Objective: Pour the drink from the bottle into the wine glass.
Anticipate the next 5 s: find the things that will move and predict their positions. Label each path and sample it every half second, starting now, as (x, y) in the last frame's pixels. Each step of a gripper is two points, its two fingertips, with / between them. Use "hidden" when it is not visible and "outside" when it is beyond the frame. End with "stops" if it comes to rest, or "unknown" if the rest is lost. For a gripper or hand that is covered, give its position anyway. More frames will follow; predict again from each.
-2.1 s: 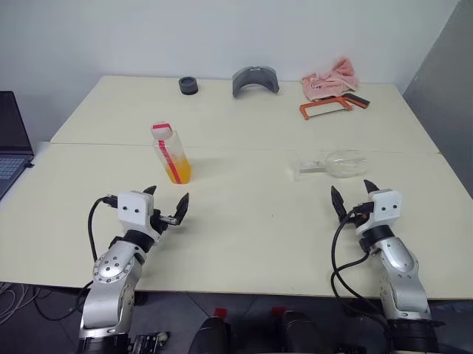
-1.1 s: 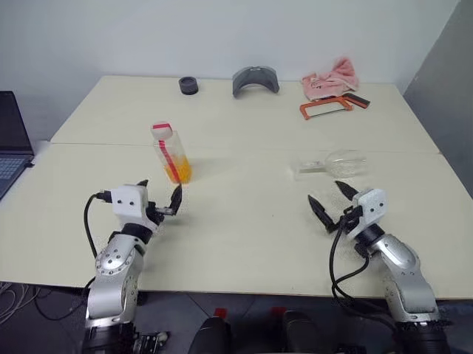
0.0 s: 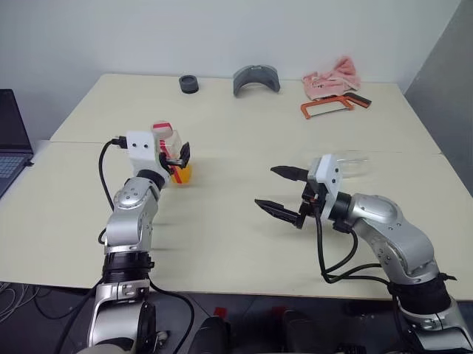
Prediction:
clear bottle with red stripe: (172, 156) (172, 156) (182, 158) (232, 173) (257, 193) (257, 194) (257, 195) (260, 193) (261, 191) (262, 188) (257, 189)
bottle cap with red stripe: (162, 131) (162, 131) (172, 131) (226, 147) (259, 170) (260, 172) (261, 174) (264, 172) (266, 168) (267, 165) (259, 165)
left gripper: (152, 140)/(188, 142) (150, 136)/(186, 139) (171, 138)/(191, 141) (232, 154)/(246, 164) (267, 176)/(272, 195) (268, 176)/(273, 196) (268, 177)/(275, 198) (270, 177)/(277, 196) (273, 174)/(279, 194) (274, 171)/(280, 192) (268, 171)/(274, 192)
right gripper: (254, 200)/(271, 169) (251, 201)/(265, 170) (257, 199)/(273, 168) (272, 192)/(291, 163) (254, 182)/(276, 154) (254, 184)/(267, 158) (253, 185)/(258, 162) (256, 173)/(276, 144) (249, 169)/(280, 151) (251, 166)/(271, 154) (248, 173)/(259, 151)

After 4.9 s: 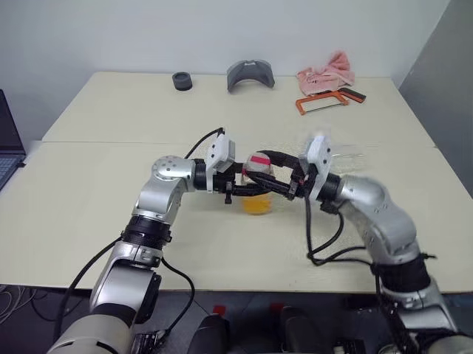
bottle cap with red stripe: (259, 163) (262, 172) (264, 171) (268, 168) (271, 164) (263, 167) stops
left gripper: (268, 170)/(273, 190) (268, 177)/(275, 198) (269, 175)/(276, 196) (274, 173)/(280, 193) (278, 169)/(284, 190) (270, 173)/(276, 193) (269, 170)/(275, 191) stops
right gripper: (245, 173)/(257, 152) (256, 177)/(268, 147) (258, 178)/(278, 151) (255, 169)/(282, 151) (256, 161)/(276, 152) (251, 175)/(258, 156) (251, 186)/(266, 150) (249, 175)/(270, 141) (263, 175)/(284, 144) (267, 181)/(287, 149) (255, 178)/(275, 148)

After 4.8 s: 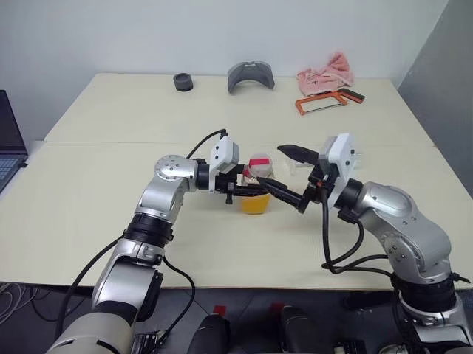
clear bottle with red stripe: (256, 187) (257, 187) (258, 189) (260, 190) (260, 191) (260, 193) (252, 187) (210, 167) (153, 148) (145, 147) (144, 147)
bottle cap with red stripe: (260, 164) (260, 164) (261, 165) (262, 166) (266, 162) (297, 181) (339, 218) (344, 221) (349, 223) (346, 221) hidden
left gripper: (266, 170)/(273, 190) (267, 170)/(273, 190) (268, 171)/(275, 191) (270, 173)/(277, 193) (270, 174)/(277, 194) (270, 175)/(277, 196) (261, 169)/(268, 189) (212, 149)/(225, 161) (143, 130)/(164, 134) (135, 133)/(156, 136) (136, 151)/(163, 153)
right gripper: (256, 178)/(277, 148) (254, 178)/(273, 148) (251, 178)/(269, 148) (250, 175)/(265, 150) (254, 169)/(267, 150) (286, 186)/(301, 171) (324, 221)/(342, 207) (286, 217)/(305, 191) (213, 202)/(228, 171) (204, 196)/(221, 168) (218, 201)/(235, 174)

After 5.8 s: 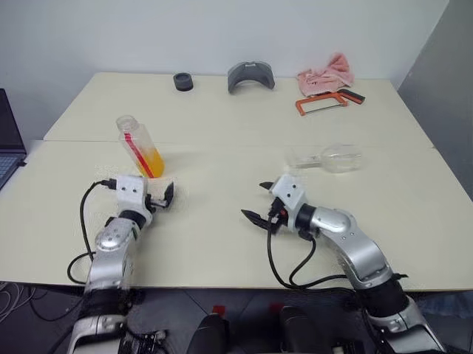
clear bottle with red stripe: (142, 148) (142, 148) (138, 150) (134, 152) (129, 154) (134, 152) (130, 154) stops
clear wine glass: (327, 159) (327, 159) (324, 158) (320, 157) (316, 156) (315, 142) (289, 153) (260, 156) (229, 156) stops
left gripper: (138, 179)/(173, 181) (193, 185)/(213, 207) (224, 190)/(234, 219) (227, 192)/(235, 222) (228, 195)/(236, 225) (226, 195)/(235, 226) (216, 191)/(228, 218) (196, 179)/(215, 201) (185, 168)/(208, 190) (184, 154)/(209, 177) (183, 153)/(207, 176)
right gripper: (241, 209)/(259, 184) (285, 177)/(297, 181) (303, 158)/(314, 173) (307, 152)/(314, 166) (303, 153)/(307, 161) (295, 148)/(299, 156) (274, 162)/(282, 166) (253, 168)/(261, 167) (225, 170)/(234, 167) (222, 173)/(235, 167) (218, 186)/(240, 170)

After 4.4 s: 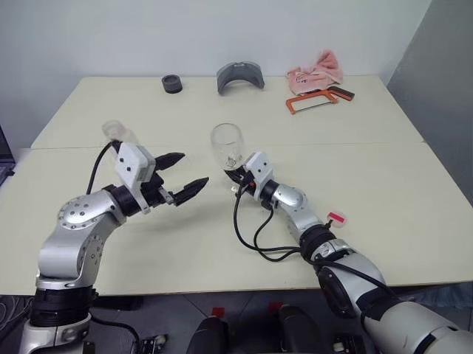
clear bottle with red stripe: (130, 153) (130, 153) (133, 153) (140, 150) (148, 148) (148, 148) (148, 148) (148, 148) (148, 148) (179, 133) (197, 120)
clear wine glass: (230, 156) (233, 156) (235, 156) (240, 156) (247, 156) stops
left gripper: (185, 154)/(209, 178) (183, 153)/(208, 176) (177, 166)/(202, 186) (158, 182)/(187, 194) (128, 176)/(163, 178) (127, 161)/(162, 163) (124, 152)/(161, 154) (125, 144)/(159, 146) (131, 139)/(155, 141) (167, 125)/(187, 127) (196, 123)/(206, 111)
right gripper: (224, 170)/(234, 167) (214, 182)/(238, 167) (238, 203)/(255, 181) (256, 221)/(269, 193) (256, 231)/(265, 195) (247, 217)/(259, 182) (239, 199)/(255, 164) (234, 190)/(251, 153) (234, 191)/(251, 154) (250, 183)/(270, 149) (271, 179)/(292, 148)

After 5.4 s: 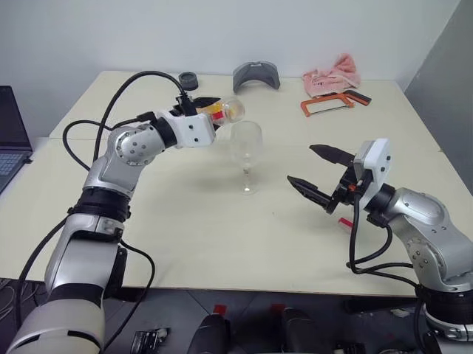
clear bottle with red stripe: (211, 110) (214, 105) (217, 99) (220, 93) (221, 89) (222, 82) stops
left gripper: (220, 122)/(221, 99) (220, 118)/(223, 96) (222, 112)/(226, 92) (223, 107)/(230, 87) (224, 103)/(231, 83) (224, 96)/(231, 77) stops
right gripper: (287, 176)/(309, 147) (282, 176)/(305, 148) (279, 177)/(302, 149) (275, 177)/(299, 150) (275, 179)/(298, 150) stops

